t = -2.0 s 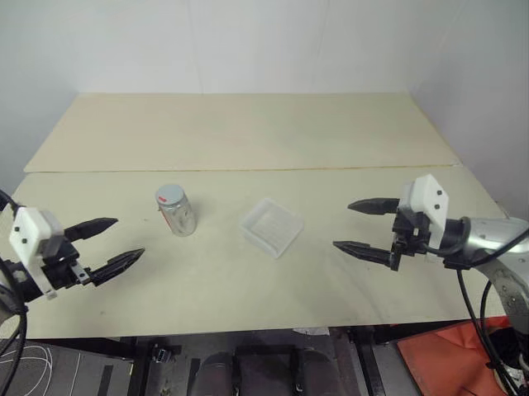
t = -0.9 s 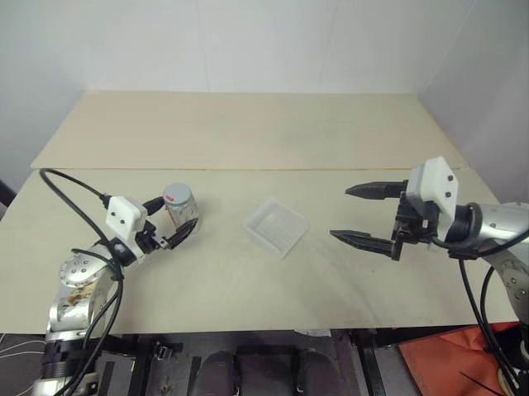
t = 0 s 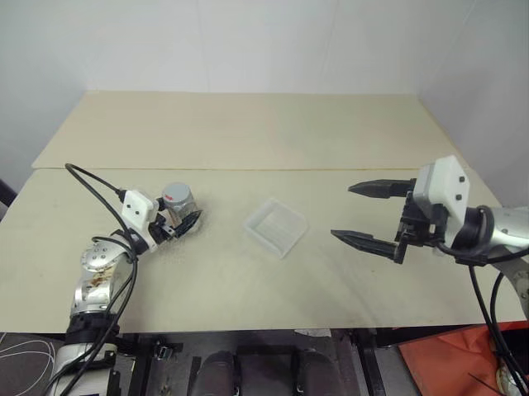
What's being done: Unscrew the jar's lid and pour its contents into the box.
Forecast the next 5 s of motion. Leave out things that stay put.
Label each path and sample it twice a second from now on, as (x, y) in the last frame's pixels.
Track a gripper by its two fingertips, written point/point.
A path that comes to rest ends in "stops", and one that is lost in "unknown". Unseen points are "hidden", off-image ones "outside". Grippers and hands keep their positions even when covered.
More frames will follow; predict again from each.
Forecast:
silver jar: (182, 210) (188, 204) (233, 193) (243, 193) (246, 195) (249, 210) (240, 200) (243, 190) (243, 190) (244, 191) (237, 190)
gray lid with red mark: (176, 194) (182, 187) (229, 169) (239, 169) (242, 171) (248, 189) (237, 178) (240, 166) (240, 166) (241, 167) (233, 167)
left gripper: (177, 193)/(203, 210) (182, 190)/(203, 200) (241, 179)/(250, 200) (249, 178)/(259, 201) (252, 179)/(262, 202) (263, 193)/(265, 224) (249, 185)/(256, 211) (249, 176)/(259, 199) (249, 176)/(260, 199) (250, 177)/(260, 200) (244, 177)/(253, 200)
right gripper: (348, 189)/(331, 232) (347, 187)/(329, 229) (280, 138)/(262, 178) (254, 148)/(236, 180) (240, 158)/(224, 182) (236, 173)/(247, 214) (245, 160)/(249, 206) (238, 141)/(222, 185) (234, 142)/(216, 181) (231, 142)/(211, 178) (249, 138)/(231, 173)

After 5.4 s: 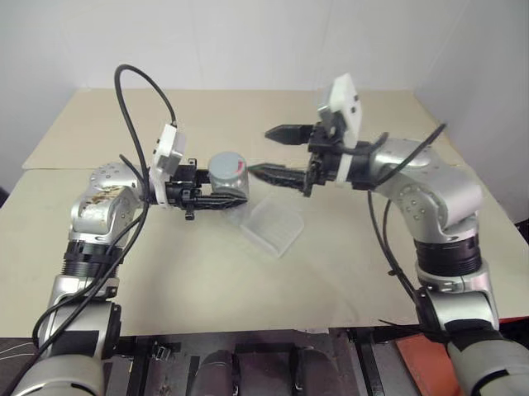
right gripper: (264, 134)/(246, 168) (267, 127)/(250, 168) (235, 138)/(215, 176) (233, 144)/(213, 180) (246, 147)/(229, 182) (264, 140)/(244, 172) (272, 134)/(252, 169) (242, 136)/(221, 174) (235, 137)/(213, 175) (236, 139)/(216, 175) (249, 143)/(230, 180)

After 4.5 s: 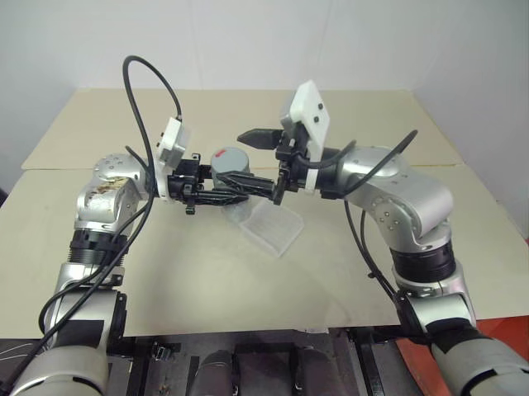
silver jar: (233, 186) (233, 187) (233, 188) (233, 190) (233, 191) (235, 187) (242, 166) (250, 145) (267, 143) (252, 142) (220, 152)
gray lid with red mark: (230, 163) (230, 164) (230, 162) (233, 151) (235, 140) (254, 126) (291, 168) (329, 209) (351, 234) stops
left gripper: (241, 173)/(250, 197) (241, 174)/(249, 198) (241, 174)/(249, 199) (241, 176)/(249, 200) (241, 177)/(249, 201) (243, 175)/(251, 198) (250, 159)/(259, 170) (258, 144)/(268, 143) (275, 148)/(287, 143) (257, 141)/(269, 137) (216, 146)/(234, 148)
right gripper: (236, 139)/(216, 175) (249, 143)/(230, 180) (255, 145)/(236, 180) (246, 134)/(228, 165) (237, 123)/(221, 150) (248, 109)/(230, 132) (280, 145)/(262, 168) (312, 181)/(293, 204) (327, 196)/(309, 222) (327, 189)/(307, 216) (327, 185)/(307, 211)

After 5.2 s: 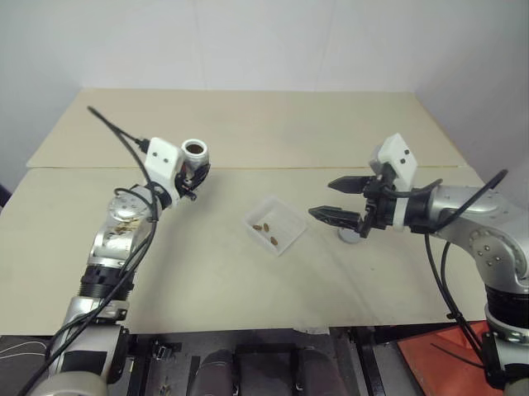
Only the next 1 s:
silver jar: (197, 163) (200, 196) (198, 196)
left gripper: (186, 155)/(210, 164) (196, 188)/(220, 200) (154, 198)/(179, 224)
right gripper: (327, 185)/(308, 210) (326, 190)/(308, 215) (327, 200)/(310, 228)

